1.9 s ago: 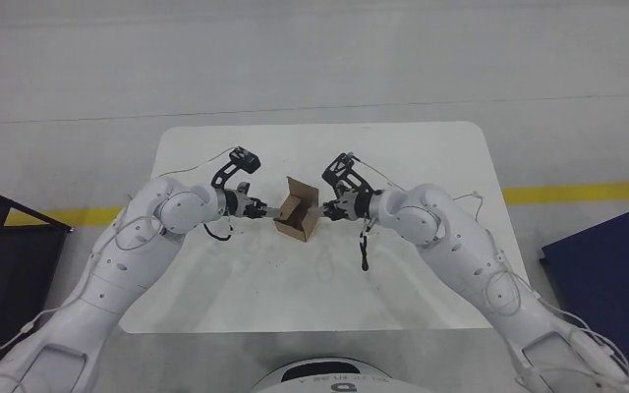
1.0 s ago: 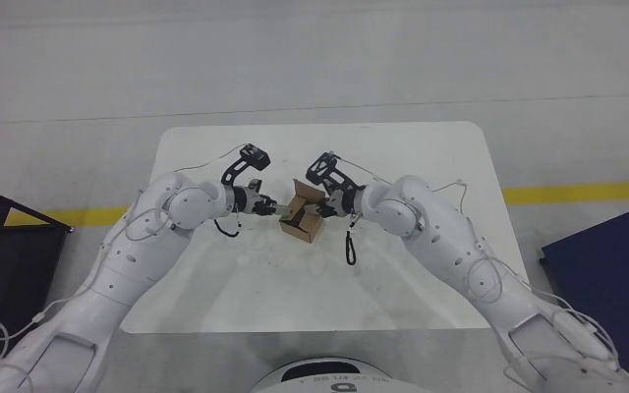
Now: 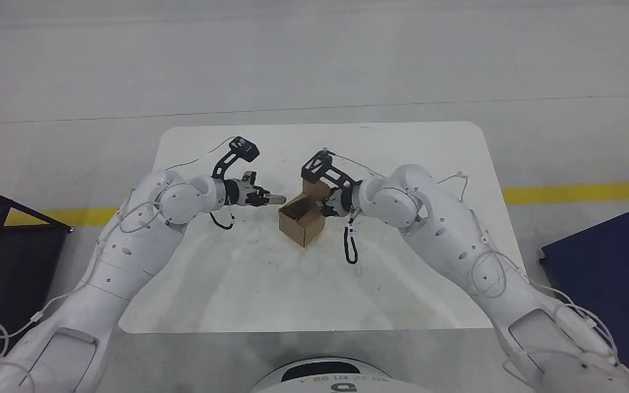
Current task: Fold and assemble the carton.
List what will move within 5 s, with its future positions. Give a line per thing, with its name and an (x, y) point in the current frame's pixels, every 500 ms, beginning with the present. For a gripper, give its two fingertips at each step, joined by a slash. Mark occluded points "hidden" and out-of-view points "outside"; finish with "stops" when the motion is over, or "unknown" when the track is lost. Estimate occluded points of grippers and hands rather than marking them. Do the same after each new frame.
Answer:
robot's left gripper: (253, 179)/(286, 201) (253, 179)/(286, 202) (267, 187)/(297, 215) (275, 184)/(304, 212) (245, 181)/(276, 206) (250, 149)/(285, 172) (280, 165)/(307, 194) (285, 173)/(311, 206) (287, 177)/(312, 212) (290, 173)/(316, 205) (286, 177)/(313, 207)
robot's right gripper: (314, 204)/(315, 203) (299, 196)/(310, 177) (306, 197)/(336, 159) (310, 211)/(340, 172) (309, 240)/(335, 198) (310, 238)/(340, 198) (321, 217)/(355, 184) (329, 225)/(364, 189) (325, 230)/(359, 193) (321, 221)/(355, 187) (326, 212)/(361, 179)

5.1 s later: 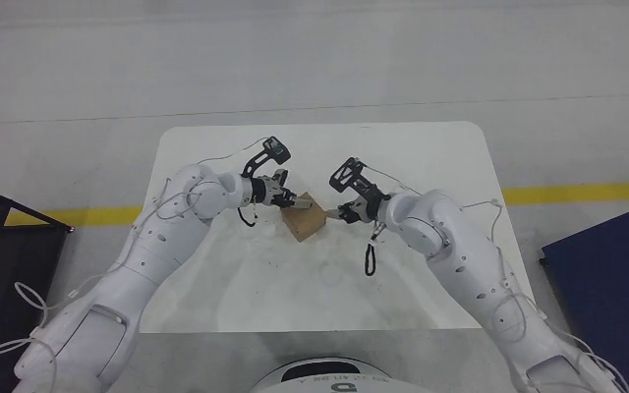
robot's left gripper: (284, 176)/(312, 206) (283, 176)/(311, 204) (282, 177)/(311, 204) (280, 183)/(308, 207) (286, 186)/(306, 202) (294, 196)/(307, 206) stops
robot's right gripper: (324, 216)/(358, 181) (325, 209)/(357, 178) (310, 231)/(339, 191) (306, 218)/(332, 184) (305, 232)/(329, 190) (312, 219)/(335, 181) (312, 232)/(335, 191) (311, 224)/(336, 184) (305, 214)/(329, 178) (309, 214)/(332, 180) (317, 211)/(339, 181)

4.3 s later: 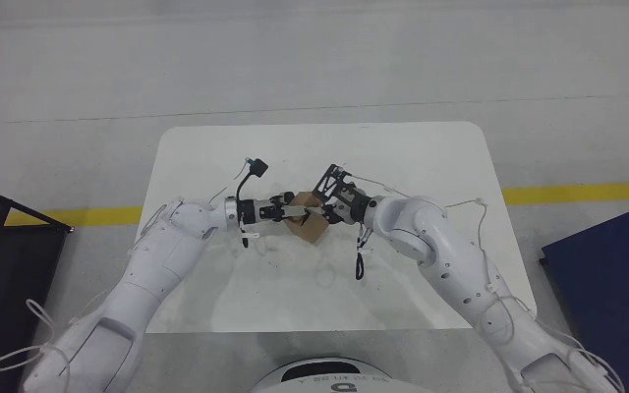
robot's left gripper: (295, 201)/(306, 211) (297, 200)/(308, 210) (299, 201)/(311, 211) (297, 207)/(313, 216) (297, 208)/(313, 218) (296, 210)/(314, 222) (296, 207)/(316, 222) (297, 200)/(316, 215) (268, 178)/(288, 195) (269, 182)/(290, 202) (243, 176)/(268, 192)
robot's right gripper: (307, 212)/(330, 178) (313, 213)/(335, 181) (319, 217)/(340, 186) (321, 217)/(341, 188) (320, 220)/(340, 190) (325, 216)/(346, 186) (323, 201)/(346, 175) (322, 198)/(345, 173) (335, 174)/(335, 174) (308, 204)/(308, 204) (306, 204)/(306, 203)

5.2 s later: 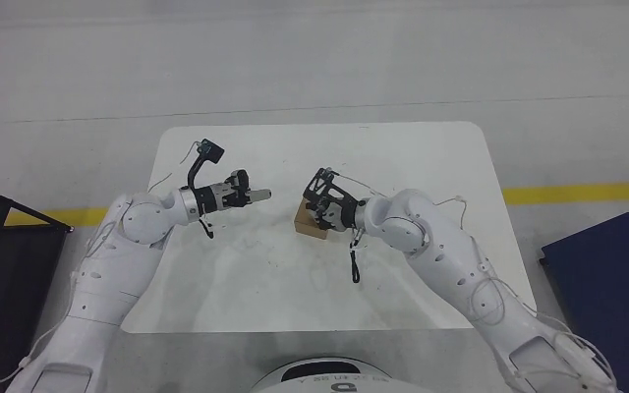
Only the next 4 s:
small brown cardboard carton: (314, 216) (312, 219) (310, 221) (310, 218) (313, 211) (315, 204) (313, 201) (309, 198) (301, 198)
robot's left gripper: (247, 178)/(271, 195) (248, 184)/(272, 206) (259, 208)/(279, 251) (268, 206)/(292, 246) (265, 190)/(297, 224) (242, 167)/(281, 186) (225, 176)/(266, 198) (225, 174)/(266, 197) (216, 177)/(256, 201)
robot's right gripper: (306, 212)/(306, 211) (310, 195)/(310, 195) (324, 195)/(325, 195) (332, 189)/(333, 189) (339, 200)/(340, 200) (328, 233)/(328, 233) (311, 220)/(311, 220) (336, 190)/(337, 189) (336, 175)/(337, 175)

